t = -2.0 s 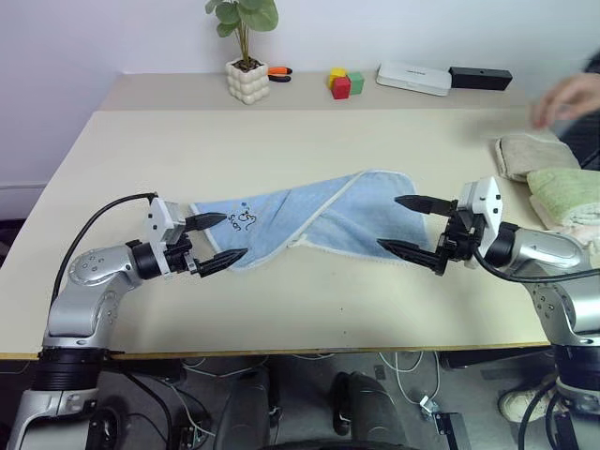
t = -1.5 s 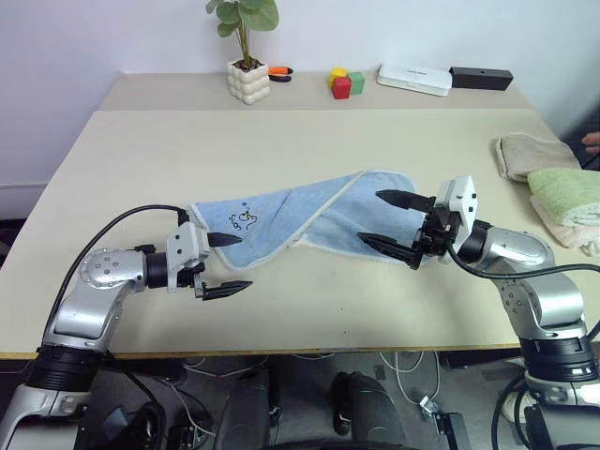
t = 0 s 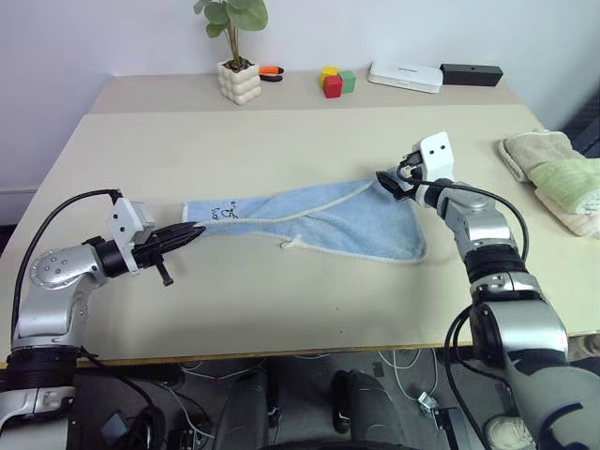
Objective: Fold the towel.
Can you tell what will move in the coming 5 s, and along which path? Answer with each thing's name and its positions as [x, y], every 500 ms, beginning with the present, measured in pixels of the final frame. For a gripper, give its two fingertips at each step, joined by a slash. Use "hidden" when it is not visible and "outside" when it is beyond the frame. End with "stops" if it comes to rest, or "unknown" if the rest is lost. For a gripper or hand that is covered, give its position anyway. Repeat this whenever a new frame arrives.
light blue towel: [321, 217] [319, 219] [317, 220] [316, 221] [312, 218] [284, 185] [272, 112] [286, 204] [293, 231] [290, 238] [292, 233]
left gripper: [198, 222]/[206, 227] [195, 237]/[202, 242] [192, 244]/[199, 248] [189, 252]/[197, 256] [186, 253]/[193, 257] [163, 130]/[172, 133] [145, 114]/[152, 119] [159, 234]/[164, 240] [154, 238]/[160, 244] [159, 209]/[164, 215] [171, 210]/[175, 215]
right gripper: [395, 170]/[377, 172] [398, 171]/[386, 172] [395, 175]/[383, 182] [381, 155]/[375, 188] [376, 171]/[376, 175] [384, 120]/[383, 126] [398, 113]/[397, 118] [410, 218]/[409, 222] [420, 239]/[418, 246] [407, 220]/[405, 228] [397, 204]/[397, 211]

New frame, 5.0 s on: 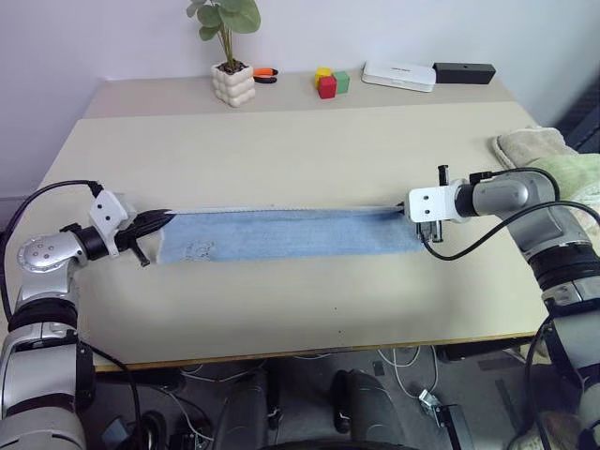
light blue towel: [292, 233] [294, 232] [294, 232] [294, 232] [294, 232] [294, 232] [294, 232] [297, 231] [300, 231] [354, 230] [327, 233]
left gripper: [171, 210]/[175, 215] [170, 209]/[185, 225] [143, 179]/[153, 186] [179, 178]/[183, 180] [234, 210]/[238, 214] [225, 205]/[234, 224] [216, 201]/[231, 234] stops
right gripper: [397, 204]/[397, 211] [390, 192]/[392, 217] [392, 157]/[384, 173] [378, 174]/[376, 178] [370, 214]/[368, 218] [398, 220]/[398, 227] [427, 227]/[428, 236] [422, 227]/[424, 236] [420, 222]/[421, 229] [469, 195]/[469, 202] [377, 217]/[370, 221]

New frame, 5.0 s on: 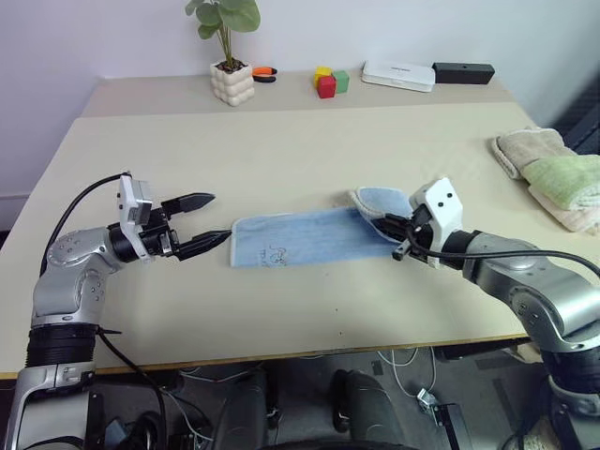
light blue towel: [327, 233] [324, 233] [323, 234] [323, 234] [324, 234] [327, 235] [330, 235] [323, 231] [314, 226] [306, 221] [324, 225]
left gripper: [216, 196]/[232, 232] [215, 199]/[232, 235] [214, 202]/[232, 236] [220, 220]/[236, 239] [235, 240]/[247, 244] [246, 243]/[254, 245] [257, 247]/[262, 246] [270, 234]/[275, 234] [283, 225]/[288, 226] [295, 217]/[301, 218] [349, 240]/[354, 243]
right gripper: [377, 217]/[370, 221] [369, 192]/[353, 204] [371, 160]/[344, 183] [361, 193]/[349, 203] [357, 208]/[344, 217] [363, 196]/[344, 217] [369, 184]/[344, 217] [379, 188]/[355, 221] [390, 194]/[367, 228] [401, 201]/[379, 235] [416, 200]/[389, 233]

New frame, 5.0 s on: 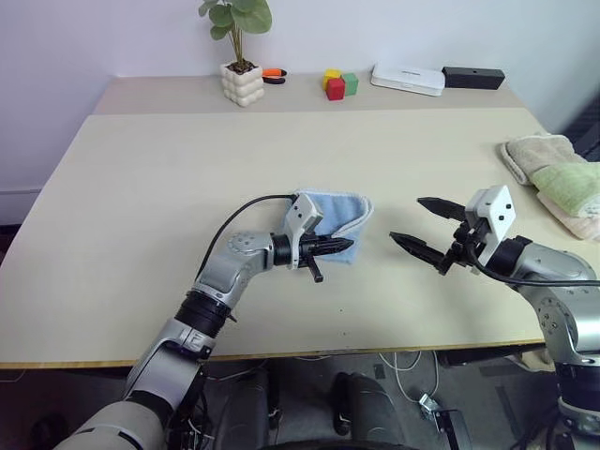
light blue towel: [324, 225] [325, 225] [326, 226] [325, 227] [323, 228] [319, 226] [315, 224] [306, 225] [384, 178] [464, 220] [460, 218]
left gripper: [349, 240]/[354, 243] [353, 237]/[372, 268] [337, 193]/[357, 221] [306, 181]/[322, 188] [314, 202]/[318, 204] [287, 195]/[298, 206] [260, 187]/[278, 208] [246, 190]/[261, 225] [265, 188]/[280, 220] [307, 181]/[319, 214] [285, 196]/[294, 231]
right gripper: [416, 200]/[389, 233] [422, 195]/[392, 228] [425, 161]/[391, 188] [386, 183]/[367, 194] [354, 215]/[352, 218] [350, 214]/[352, 221] [345, 213]/[352, 224] [321, 229]/[325, 235] [397, 174]/[400, 184] [466, 233]/[467, 240] [465, 215]/[467, 229]

